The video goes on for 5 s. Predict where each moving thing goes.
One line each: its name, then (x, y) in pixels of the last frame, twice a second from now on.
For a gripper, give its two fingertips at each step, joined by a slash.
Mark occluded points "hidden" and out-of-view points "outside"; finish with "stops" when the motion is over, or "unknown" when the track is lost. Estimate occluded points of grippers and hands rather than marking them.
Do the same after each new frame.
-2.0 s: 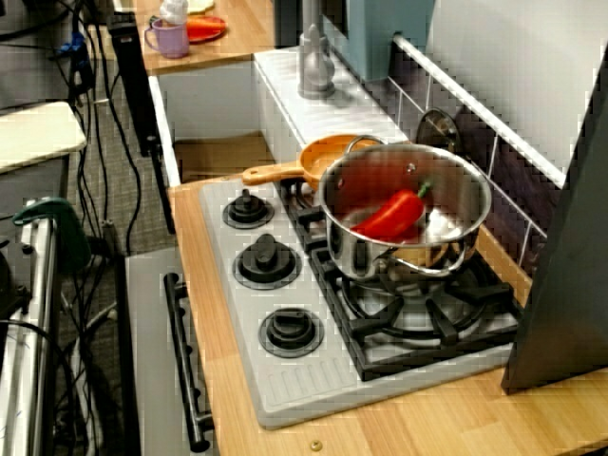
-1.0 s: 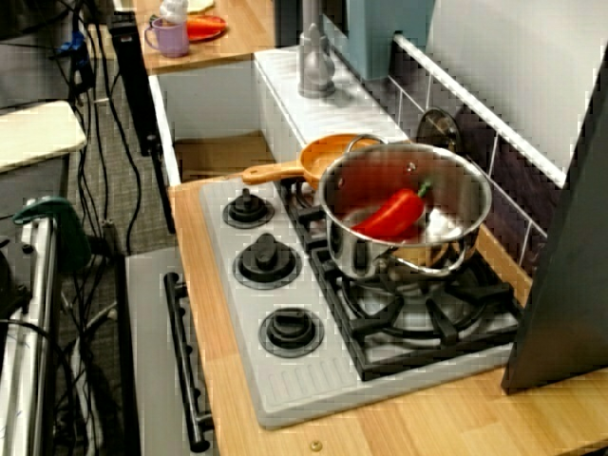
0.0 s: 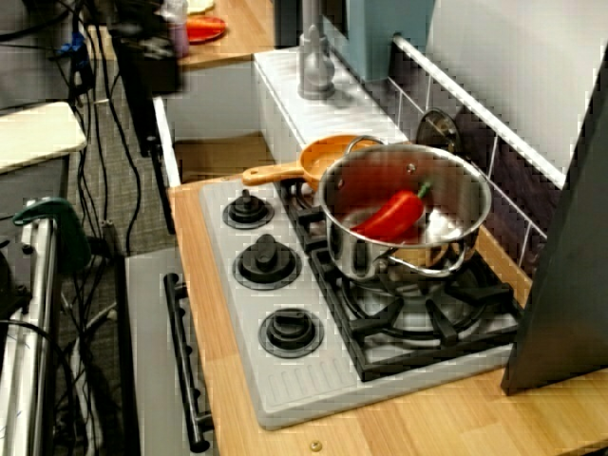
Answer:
red chili pepper: (390, 217) (390, 217) (390, 217) (390, 217) (390, 217) (390, 217) (390, 217) (390, 216) (385, 213) (377, 212) (373, 210)
large steel pot: (405, 212) (405, 212) (405, 212) (405, 212) (405, 212) (405, 212) (405, 212) (404, 212) (400, 210) (390, 208) (385, 208)
black robot gripper: (133, 68)/(167, 93) (266, 84)/(300, 114) (339, 111)/(379, 138) (354, 138)/(394, 166) (369, 165)/(409, 195) (364, 177)/(403, 208) (362, 181)/(401, 211) (362, 184)/(402, 213) (365, 191)/(406, 220) (362, 197)/(404, 227) (360, 198)/(402, 227)

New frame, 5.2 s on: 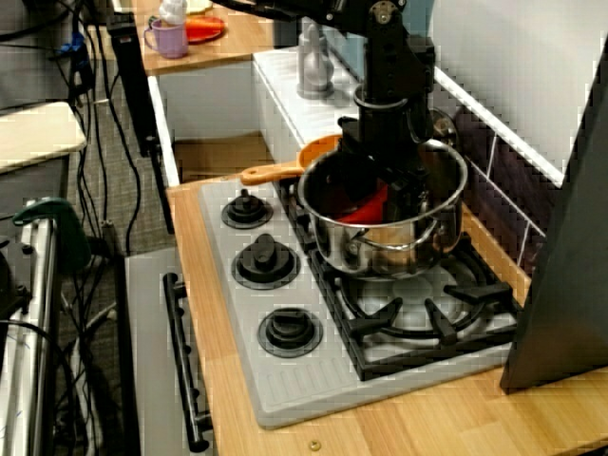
red chili pepper: (371, 210) (366, 211) (353, 223) (349, 228) (365, 231) (368, 234) (359, 216) (350, 168) (340, 127) (332, 93) (312, 58)
large steel pot: (383, 208) (374, 211) (360, 220) (356, 224) (356, 224) (357, 225) (359, 225) stops
black robot gripper: (359, 199)/(402, 227) (357, 201)/(400, 228) (358, 210)/(401, 238) (359, 214)/(402, 242) (358, 223)/(398, 249) (352, 233)/(388, 256) (343, 218)/(377, 240) (337, 167)/(371, 189) (324, 125)/(357, 146) (313, 92)/(346, 111) (293, 56)/(325, 75)

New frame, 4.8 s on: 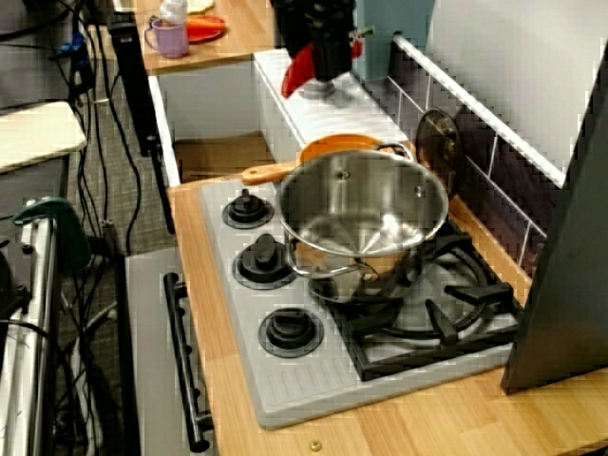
red chili pepper: (320, 63) (299, 51) (293, 51) (310, 69) (332, 90) (340, 108) (341, 124) (342, 139) (342, 148) stops
black robot gripper: (300, 60)/(333, 79) (281, 50)/(311, 70) (276, 52)/(304, 72) (293, 70)/(321, 90) (314, 91)/(341, 111) (323, 105)/(350, 127) (322, 115)/(351, 138) (321, 124)/(352, 150) (304, 111)/(336, 135) (261, 62)/(295, 82) (214, 39)/(247, 56)

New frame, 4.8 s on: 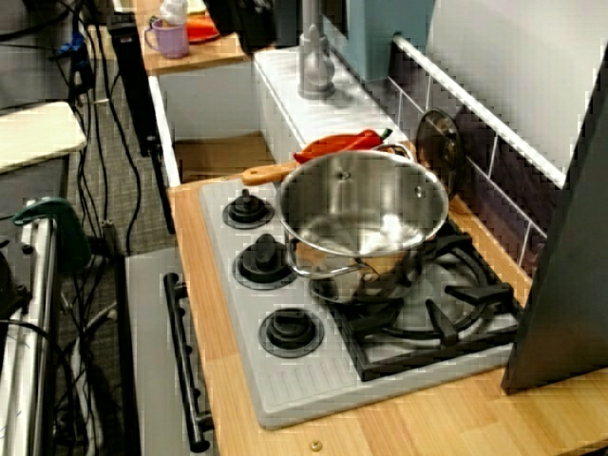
large steel pot: (362, 224) (362, 224) (362, 224) (362, 224) (362, 224) (362, 224) (362, 224) (369, 221) (400, 215) stops
black robot gripper: (223, 34)/(257, 50) (200, 45)/(231, 65) (193, 79)/(210, 96) (195, 116)/(206, 127) (204, 151)/(212, 158) (219, 175)/(225, 181) (236, 197)/(243, 203) (260, 207)/(266, 214) (293, 218)/(299, 224) (293, 216)/(299, 222) (279, 201)/(286, 208)

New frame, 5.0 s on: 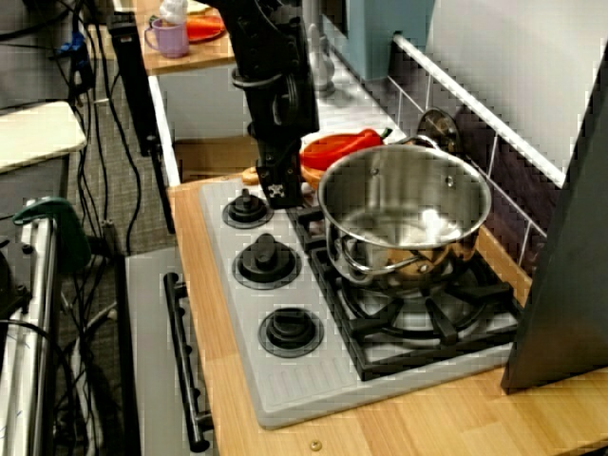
large steel pot: (405, 215) (405, 215) (405, 215) (405, 215) (405, 216) (407, 218) (409, 220) (411, 222) (414, 225) stops
black robot gripper: (279, 201)/(286, 208) (288, 159)/(295, 165) (323, 125)/(331, 132) (331, 115)/(339, 121) (339, 114)/(347, 119) (347, 127)/(356, 132) (355, 139)/(365, 145) (362, 150)/(371, 155) (361, 153)/(371, 158) (360, 156)/(370, 162) (343, 139)/(365, 151)

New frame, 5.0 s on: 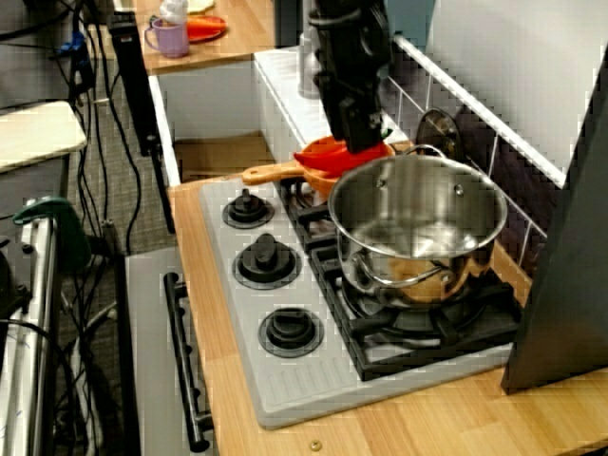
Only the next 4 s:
black robot gripper: (343, 139)/(365, 151) (324, 117)/(352, 136) (308, 103)/(339, 125) (304, 97)/(335, 120) (311, 108)/(342, 131) (318, 119)/(348, 142) (321, 126)/(351, 150) (323, 135)/(353, 160) (324, 145)/(354, 171)

